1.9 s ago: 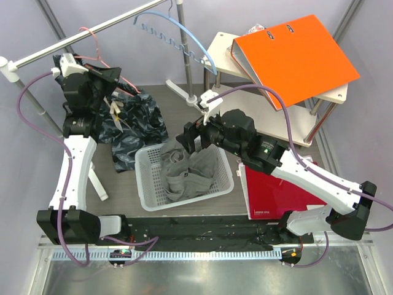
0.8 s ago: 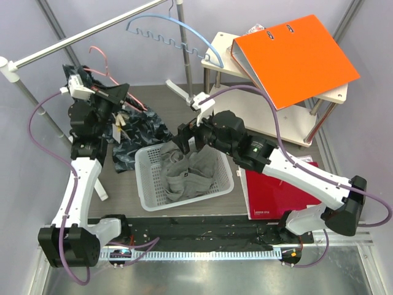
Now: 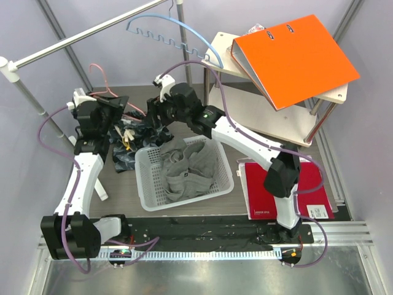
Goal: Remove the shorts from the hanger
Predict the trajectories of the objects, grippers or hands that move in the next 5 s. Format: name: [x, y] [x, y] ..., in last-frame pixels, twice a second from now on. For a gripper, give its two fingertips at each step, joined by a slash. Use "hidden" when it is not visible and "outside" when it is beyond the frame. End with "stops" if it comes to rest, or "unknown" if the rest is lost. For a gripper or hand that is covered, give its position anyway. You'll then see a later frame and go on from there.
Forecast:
dark patterned shorts: [134, 138] [134, 138] [134, 139] [135, 140] [137, 133] [137, 133] [141, 132] [151, 127] [177, 114] [186, 140] [170, 143]
pink wire hanger: [112, 99] [113, 101] [114, 104] [117, 106] [123, 101] [126, 88] [119, 98] [116, 119] [108, 124] [105, 125] [98, 125]
robot's left gripper: [125, 97]/[125, 97] [125, 99]/[125, 99] [126, 102]/[126, 102] [127, 103]/[127, 103] [128, 94]/[128, 94] [137, 82]/[137, 82] [124, 93]/[124, 93] [126, 113]/[126, 113] [120, 119]/[120, 119] [119, 120]/[119, 120] [114, 122]/[114, 122]
robot's right gripper: [144, 121]/[156, 114] [145, 125]/[157, 118] [149, 122]/[157, 117] [154, 120]/[154, 120] [187, 135]/[187, 135] [160, 116]/[160, 116] [164, 112]/[164, 112] [158, 87]/[159, 87] [173, 64]/[173, 64] [185, 73]/[185, 73] [149, 72]/[149, 72]

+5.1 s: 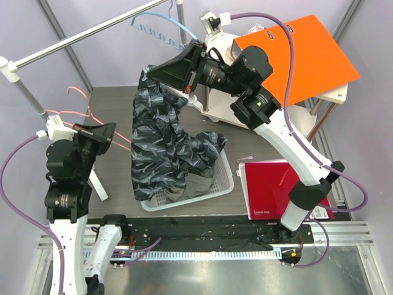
dark patterned shorts: [166, 141] [164, 152] [165, 154] [181, 136] [184, 146] [183, 171] [183, 171] [182, 170] [178, 174] [180, 171] [181, 170]
pink wire hanger: [97, 125] [95, 126] [93, 126] [90, 123] [91, 125] [94, 127] [94, 128] [95, 128] [99, 129] [107, 131] [111, 131]
robot's left gripper: [113, 122]/[113, 122] [108, 124]/[108, 124] [108, 126]/[108, 126] [104, 120]/[104, 120] [102, 120]/[102, 120] [106, 122]/[106, 122] [106, 123]/[106, 123] [107, 124]/[107, 124] [115, 124]/[115, 124] [120, 125]/[120, 125] [122, 126]/[122, 126]
robot's right gripper: [147, 74]/[147, 74] [140, 77]/[140, 77] [142, 81]/[142, 81] [184, 58]/[184, 58] [180, 88]/[180, 88] [155, 139]/[155, 139] [187, 160]/[187, 160] [184, 149]/[184, 149] [176, 172]/[176, 172] [183, 167]/[197, 158] [173, 178]/[182, 161]

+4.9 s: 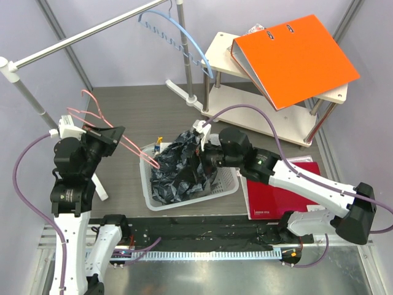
pink wire hanger: [109, 131] [117, 131] [120, 130] [120, 131] [134, 133] [142, 96] [140, 52] [131, 57] [127, 62] stops
robot's left gripper: [122, 126]/[122, 126] [127, 128]/[127, 128] [129, 128]/[129, 128] [130, 127]/[130, 127] [132, 133]/[136, 121] [134, 141]/[139, 131] [132, 154]/[139, 144] [130, 157]/[139, 148] [130, 158]/[139, 148] [133, 160]/[142, 150] [148, 160]/[154, 148]
robot's right gripper: [176, 176]/[187, 160] [151, 170]/[159, 157] [157, 158]/[161, 153] [158, 157]/[159, 157] [176, 157]/[176, 157] [182, 148]/[182, 148] [172, 89]/[172, 89] [159, 98]/[159, 98] [158, 102]/[165, 98] [193, 131]/[208, 122] [218, 163]/[230, 158]

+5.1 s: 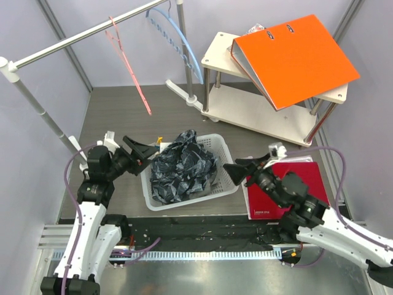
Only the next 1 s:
robot's left gripper: [151, 159]/[157, 148] [163, 173]/[165, 172] [167, 182]/[169, 179]
robot's right gripper: [225, 164]/[236, 160] [228, 179]/[232, 179] [228, 176]/[229, 179]

